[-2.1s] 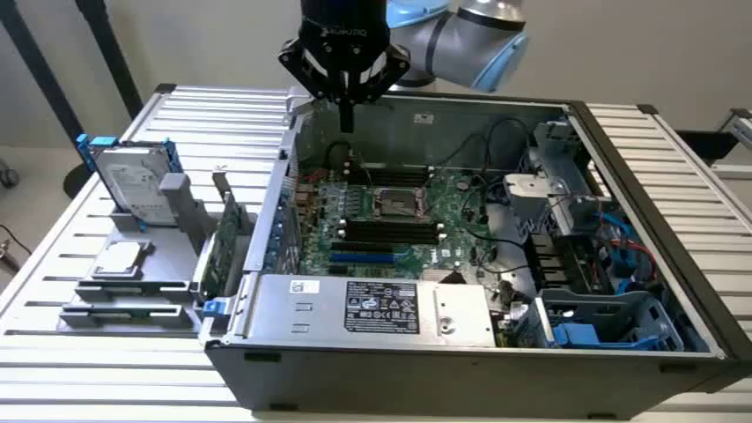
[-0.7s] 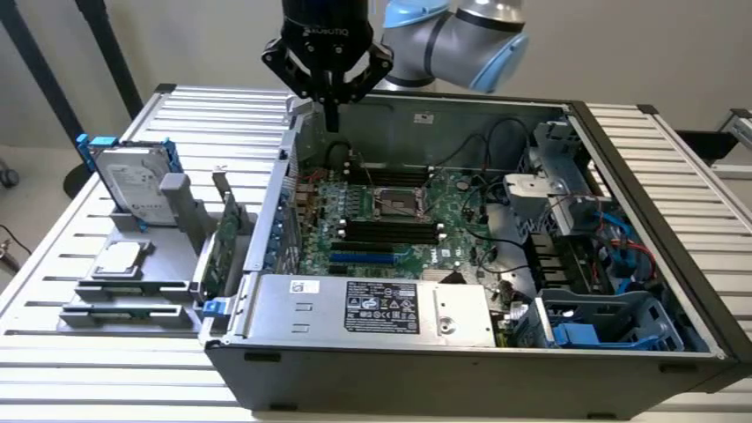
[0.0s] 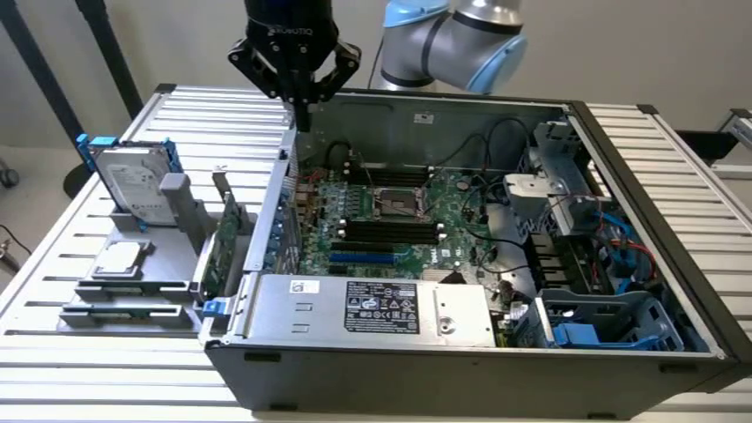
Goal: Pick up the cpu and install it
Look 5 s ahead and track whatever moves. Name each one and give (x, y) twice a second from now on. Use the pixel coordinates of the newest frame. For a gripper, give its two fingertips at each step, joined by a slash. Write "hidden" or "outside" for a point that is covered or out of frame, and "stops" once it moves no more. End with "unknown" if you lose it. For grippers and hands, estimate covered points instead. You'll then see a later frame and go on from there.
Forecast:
gripper: (305, 128)/(304, 128) (285, 128)/(284, 128) (265, 128)/(264, 128) (245, 128)/(245, 128) (225, 127)/(225, 127) (205, 127)/(205, 127) (185, 127)/(185, 127) (166, 127)/(165, 127) (146, 127)/(145, 127) (126, 127)/(125, 127) (105, 127)/(105, 127)

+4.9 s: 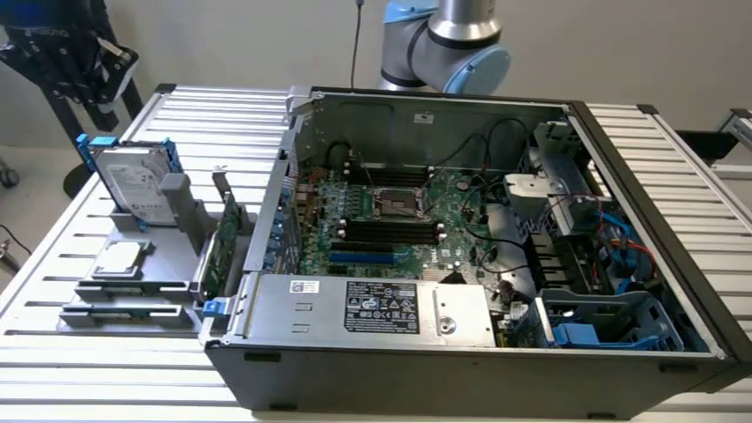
gripper: (109, 127)/(109, 127) (96, 127)/(95, 127) (96, 127)/(95, 127) (96, 127)/(95, 127) (96, 127)/(95, 127) (105, 128)/(85, 127) (113, 131)/(75, 128) (116, 137)/(73, 134) (118, 144)/(74, 141) (116, 150)/(73, 148) (114, 156)/(70, 155)

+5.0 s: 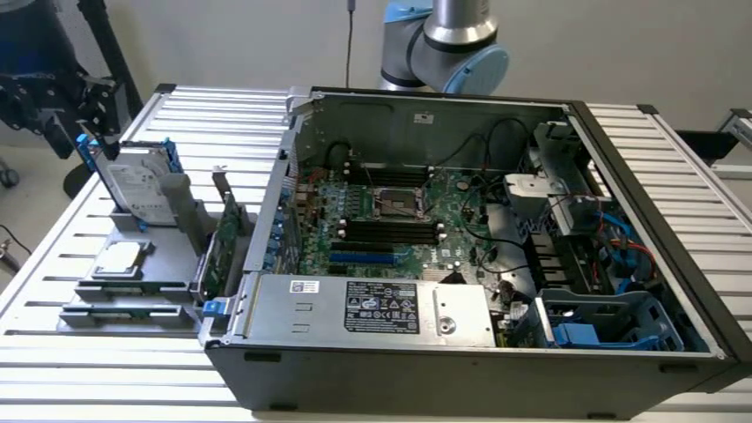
gripper: (114, 156)/(70, 155) (111, 163)/(68, 162) (105, 173)/(61, 172) (103, 185)/(59, 185) (105, 192)/(62, 191) (109, 197)/(66, 196) (112, 202)/(70, 202) (115, 208)/(74, 207) (118, 213)/(77, 213) (120, 219)/(80, 218) (124, 225)/(84, 224)

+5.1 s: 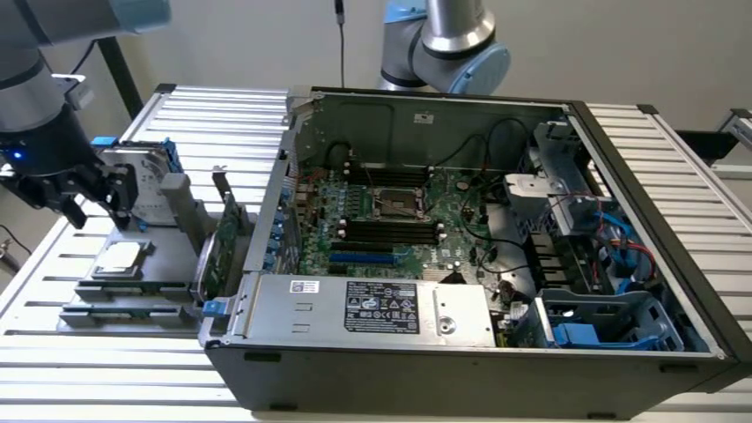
gripper: (125, 226)/(85, 225) (127, 231)/(88, 231) (129, 237)/(91, 236) (134, 241)/(90, 241) (137, 244)/(94, 245) (139, 246)/(96, 247) (140, 249)/(97, 250) (141, 252)/(98, 253) stops

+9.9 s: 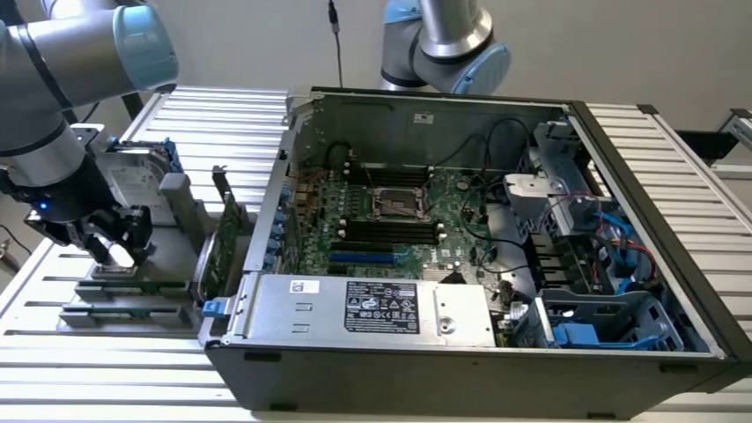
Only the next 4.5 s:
silver square CPU: (120, 256) (118, 254) (116, 249) (113, 240) (109, 230) (106, 221) (103, 211) (102, 195) (109, 180) (118, 167)
gripper: (139, 259)/(107, 259) (139, 258)/(106, 258) (136, 254)/(102, 253) (131, 246)/(97, 246) (127, 236)/(92, 236) (126, 225)/(90, 225) (123, 213)/(85, 213) (122, 201)/(83, 200) (130, 187)/(90, 186) (141, 172)/(99, 171)

